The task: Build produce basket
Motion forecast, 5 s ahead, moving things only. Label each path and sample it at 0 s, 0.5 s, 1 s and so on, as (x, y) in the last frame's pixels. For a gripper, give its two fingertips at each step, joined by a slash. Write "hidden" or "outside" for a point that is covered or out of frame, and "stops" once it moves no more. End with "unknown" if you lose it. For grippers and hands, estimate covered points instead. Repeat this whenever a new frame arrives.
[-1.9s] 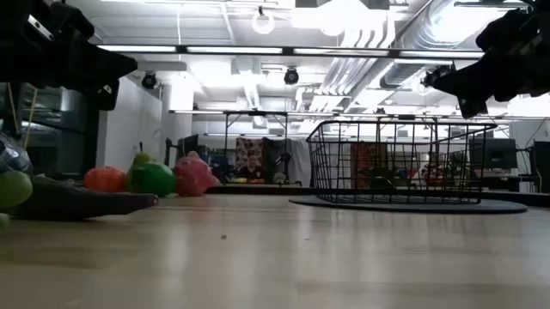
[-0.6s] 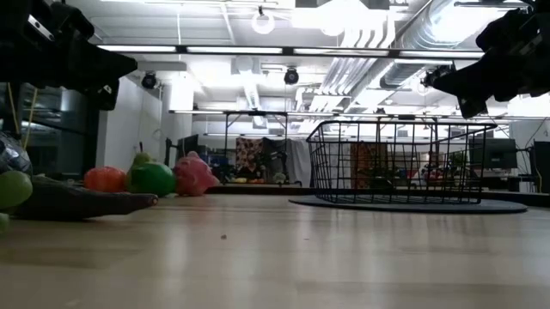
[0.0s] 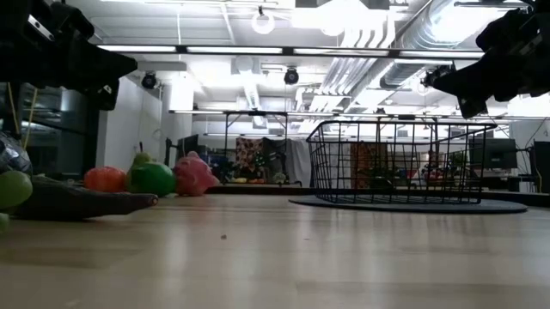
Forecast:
robot's right gripper: (433, 86)/(433, 86) (433, 86)/(433, 86) (433, 86)/(433, 86) (433, 86)/(433, 86) (433, 86)/(433, 86) (433, 86)/(433, 86) (433, 86)/(433, 86) (432, 86)/(432, 86) (432, 82)/(432, 82) outside outside

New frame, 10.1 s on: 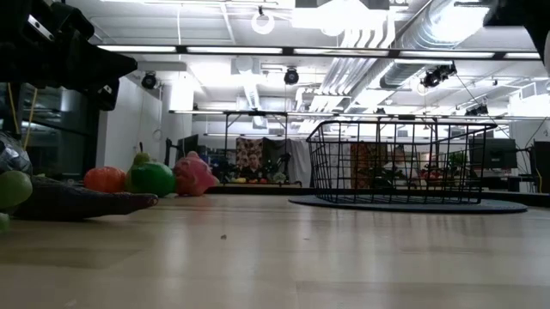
pink peach: (548, 52) (431, 19) hidden hidden (377, 42) (406, 138) (404, 156) (402, 173) (404, 178) stops
robot's left gripper: (137, 65)/(136, 65) (137, 35)/(136, 34) outside outside outside outside outside outside outside outside outside
robot's right gripper: outside outside/(392, 19) outside outside (371, 43)/(378, 52) (385, 137)/(407, 138) (383, 165)/(411, 165) (381, 171)/(411, 170) (375, 161)/(408, 159) (361, 85)/(381, 99) (352, 8)/(357, 46)

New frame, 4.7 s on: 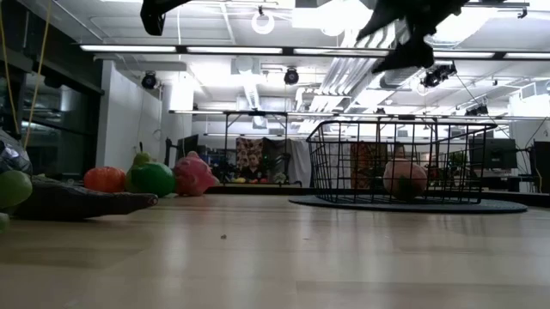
dark green lime: (153, 180) (153, 180) (153, 180) (153, 180) (155, 180) (164, 162) (184, 98) (209, 3) (230, 19) (251, 35) (264, 45)
robot's left gripper: outside (201, 10)/outside (176, 73)/(186, 63) (147, 147)/(161, 150) (152, 174)/(169, 182) (153, 174)/(168, 180) (198, 75)/(209, 63) (215, 11)/outside (252, 29)/(258, 1) (267, 52)/(274, 31) (268, 52)/(274, 31)
robot's right gripper: (357, 41)/(371, 71) outside/(350, 30) outside/(350, 25) outside/(351, 26) outside/(351, 26) outside/(351, 26) outside/(350, 26) outside/(348, 19) outside/(310, 23) (278, 12)/(285, 49) (277, 19)/(281, 43)

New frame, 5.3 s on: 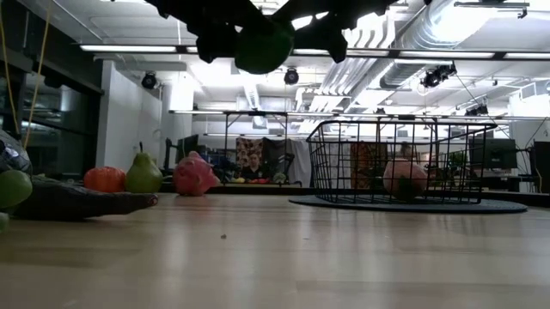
pink peach: (405, 179) (405, 179) (405, 179) (405, 179) (405, 179) (421, 180) (423, 180) (417, 180) stops
dark green lime: (264, 46) (321, 45) (341, 23) (357, 63) (367, 150) (382, 170) (387, 171) (388, 176) (384, 177) stops
robot's left gripper: (267, 55)/(274, 31) (208, 16)/outside outside outside outside outside outside outside outside outside outside
robot's right gripper: (278, 21)/(282, 42) (329, 23)/(333, 38) (352, 5)/(355, 23) (359, 49)/(366, 58) (364, 136)/(367, 135) (381, 157)/(384, 153) (381, 157)/(387, 153) (380, 157)/(387, 153) (359, 126)/(370, 126) (332, 59)/(348, 73) (325, 28)/(330, 54)

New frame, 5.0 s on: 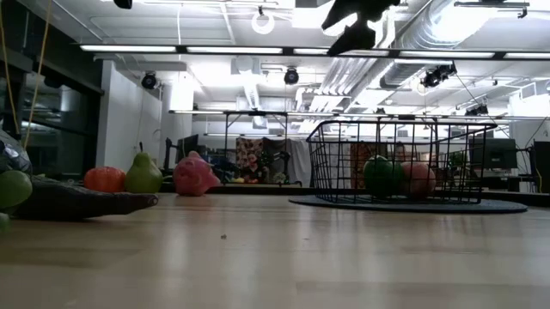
yellow-green pear: (143, 175) (143, 175) (143, 175) (143, 175) (143, 175) (143, 175) (143, 175) (143, 175) (161, 129) (182, 71) (204, 12)
robot's left gripper: outside outside outside (179, 9)/outside (137, 104)/(161, 107) (124, 144)/(152, 152) (125, 158)/(155, 164) (138, 161)/(154, 162) (141, 157)/(153, 157) (162, 79)/(170, 75) outside
robot's right gripper: (325, 28)/(330, 54) outside/(353, 1) outside outside outside outside/(366, 0) outside/(366, 2) outside/(366, 2) outside/(366, 2) outside/(366, 5) outside/(366, 3)

